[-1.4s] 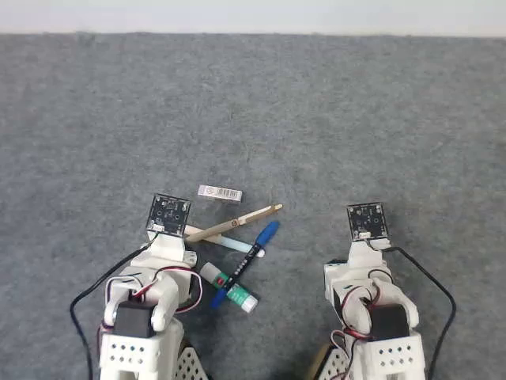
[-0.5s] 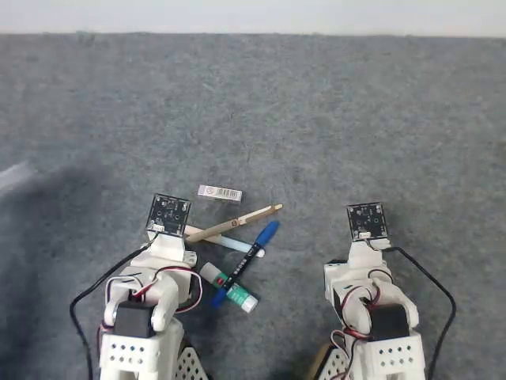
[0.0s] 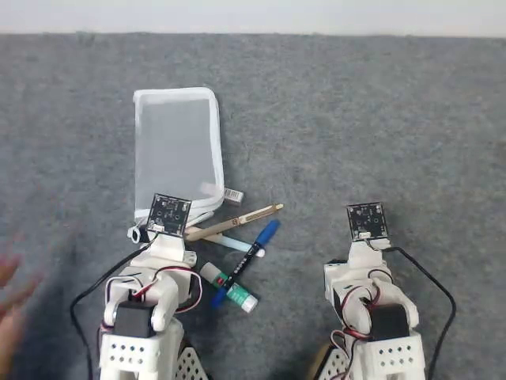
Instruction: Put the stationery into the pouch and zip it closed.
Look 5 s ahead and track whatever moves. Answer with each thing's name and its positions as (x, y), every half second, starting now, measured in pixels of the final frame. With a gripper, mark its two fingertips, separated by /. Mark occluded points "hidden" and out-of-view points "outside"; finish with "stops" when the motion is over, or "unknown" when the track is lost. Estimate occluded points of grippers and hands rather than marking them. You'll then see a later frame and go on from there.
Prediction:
left gripper: (168, 247)/(175, 249) (168, 247)/(175, 249) (168, 247)/(175, 249) (163, 246)/(170, 247) (142, 243)/(149, 243) (122, 241)/(129, 241) (116, 240)/(123, 240) (115, 239)/(122, 239) (109, 237)/(118, 230) (106, 232)/(120, 221) (106, 230)/(123, 219)
right gripper: (335, 260)/(342, 260) (335, 260)/(342, 260) (335, 260)/(342, 260) (335, 260)/(342, 260) (335, 260)/(342, 260) (338, 255)/(345, 254) (342, 221)/(349, 220) (319, 196)/(325, 193) (260, 207)/(274, 199) (214, 216)/(235, 201) (199, 217)/(221, 201)

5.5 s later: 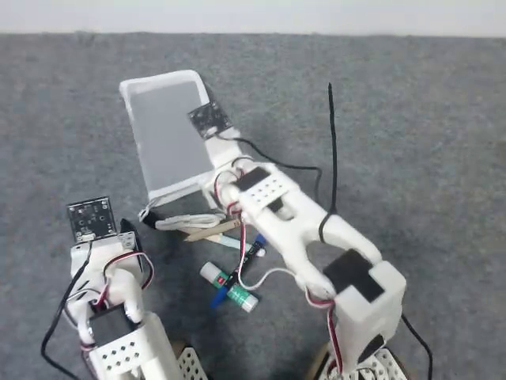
white mesh zipper pouch: (172, 136) (172, 138) (172, 138) (172, 138) (172, 138) (172, 138) (185, 135) (193, 134) stops
beige click pen: (234, 222) (234, 222) (234, 222) (234, 222) (234, 228) (236, 242) stops
right gripper: (221, 207)/(242, 193) (209, 217)/(229, 203) (208, 222)/(228, 208) (205, 232)/(224, 218) (204, 239)/(219, 227) (207, 238)/(213, 234) (243, 208)/(249, 204) (269, 203)/(285, 194) (260, 213)/(282, 199) (232, 221)/(254, 205) (222, 224)/(243, 208)

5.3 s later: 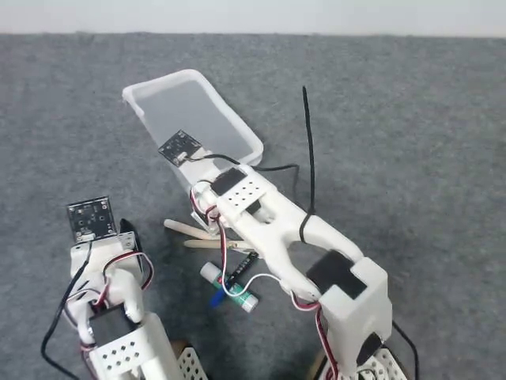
white mesh zipper pouch: (194, 133) (195, 134) (196, 135) (199, 138) (201, 139) (202, 143) (203, 143) (203, 144) (204, 147) stops
beige click pen: (236, 245) (233, 248) (232, 250) (232, 253) (232, 255) (230, 257) (227, 260) (223, 266) (217, 272) (210, 283) (205, 291)
blue and black marker: (246, 264) (246, 265) (245, 272) (245, 274) (240, 282) (238, 284) (235, 288) (231, 295) (227, 299) stops
green and white glue stick: (229, 287) (229, 288) (227, 290) (227, 291) (225, 294) (223, 295) (222, 297) stops
left gripper: (106, 230)/(123, 219) (106, 230)/(123, 219) (106, 230)/(124, 219) (106, 228)/(137, 216) (125, 214)/(183, 204) (139, 201)/(200, 200) (148, 194)/(208, 196) (154, 195)/(213, 198) (155, 199)/(214, 204) stops
right gripper: (221, 225)/(241, 208) (228, 226)/(243, 214) (233, 222)/(239, 218) (236, 224)/(241, 219) (236, 222)/(242, 218) (236, 220)/(242, 215) (236, 220)/(242, 215) (234, 222)/(240, 217) (232, 223)/(238, 218) (230, 226)/(236, 221) (229, 229)/(234, 224)

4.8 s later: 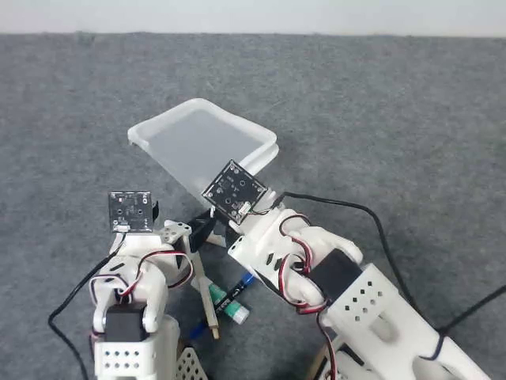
white mesh zipper pouch: (202, 150) (202, 150) (202, 150) (202, 150) (194, 146) (184, 149) (177, 154) (171, 156) (169, 156) (178, 152) (189, 152)
beige click pen: (205, 291) (205, 291) (205, 291) (206, 290) (203, 289) (214, 286) (228, 280) stops
blue and black marker: (227, 300) (227, 300) (227, 300) (227, 300) (227, 301) (238, 304) (250, 305) stops
left gripper: (157, 201)/(215, 208) (152, 201)/(211, 204) (151, 202)/(210, 204) (150, 203)/(208, 204) (140, 199)/(182, 196) (134, 199)/(150, 196) (126, 201)/(131, 200) (117, 202)/(121, 201) (111, 201)/(121, 199) (107, 201)/(144, 193) (118, 199)/(168, 193)
right gripper: (229, 229)/(234, 224) (229, 229)/(234, 224) (229, 229)/(234, 224) (228, 230)/(233, 225) (226, 231)/(232, 226) (229, 225)/(235, 221) (245, 208)/(251, 204) (263, 188)/(269, 184) (272, 182)/(279, 178) (271, 190)/(277, 186) (265, 201)/(272, 196)

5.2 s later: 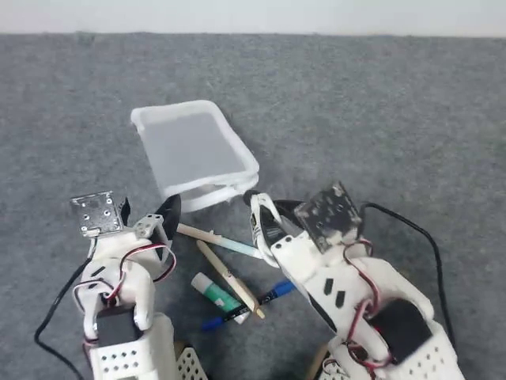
white mesh zipper pouch: (195, 154) (198, 161) (196, 171) (183, 180) (167, 184) (135, 187) (114, 189) (112, 190) (112, 190) (117, 188) (139, 185)
eraser with barcode sleeve: (213, 189) (213, 189) (213, 189) (213, 189) (213, 189) (213, 189) (213, 189) hidden hidden (236, 186) (237, 182)
left gripper: (126, 197)/(178, 195) (127, 196)/(178, 199) (128, 197)/(169, 203) (127, 202)/(139, 202) (114, 204)/(121, 203) (84, 213)/(90, 210) (64, 218)/(70, 215) (62, 219)/(68, 216) (62, 219)/(68, 216) (68, 215)/(74, 212) (85, 204)/(92, 201)
right gripper: (262, 206)/(268, 201) (266, 206)/(272, 200) (255, 227)/(262, 221) (260, 228)/(275, 215) (260, 207)/(296, 179) (238, 206)/(270, 181) (213, 204)/(242, 180) (200, 202)/(226, 180) (207, 199)/(225, 183) (222, 191)/(234, 182) (232, 185)/(243, 179)

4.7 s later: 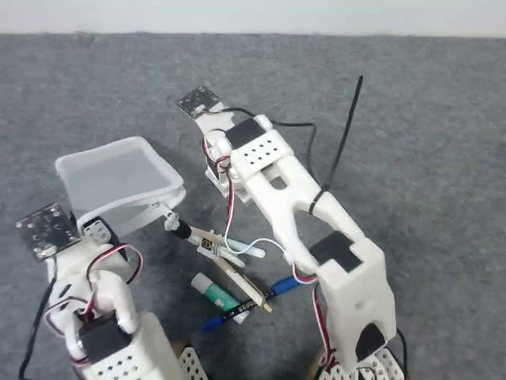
white mesh zipper pouch: (119, 187) (153, 184) (162, 171) (171, 157) (180, 143) (178, 141) (176, 138) (176, 137) (174, 135) stops
eraser with barcode sleeve: (236, 186) (238, 179) (249, 160) (259, 141) (270, 123) (228, 114) (187, 106) (179, 112) (169, 112) (175, 127) (180, 135)
left gripper: (72, 212)/(78, 209) (93, 198)/(100, 196) (104, 180)/(111, 178) (115, 162)/(122, 160) (126, 144)/(133, 142) (123, 142)/(130, 141) (120, 140)/(126, 139) stops
right gripper: (229, 188)/(240, 180) (234, 184)/(246, 177) (242, 164)/(256, 159) (250, 145)/(267, 140) (259, 125)/(277, 121) (217, 117)/(238, 110) (175, 109)/(198, 99) (168, 115)/(190, 103) (159, 114)/(179, 104) (161, 125)/(183, 107) (168, 134)/(190, 113)

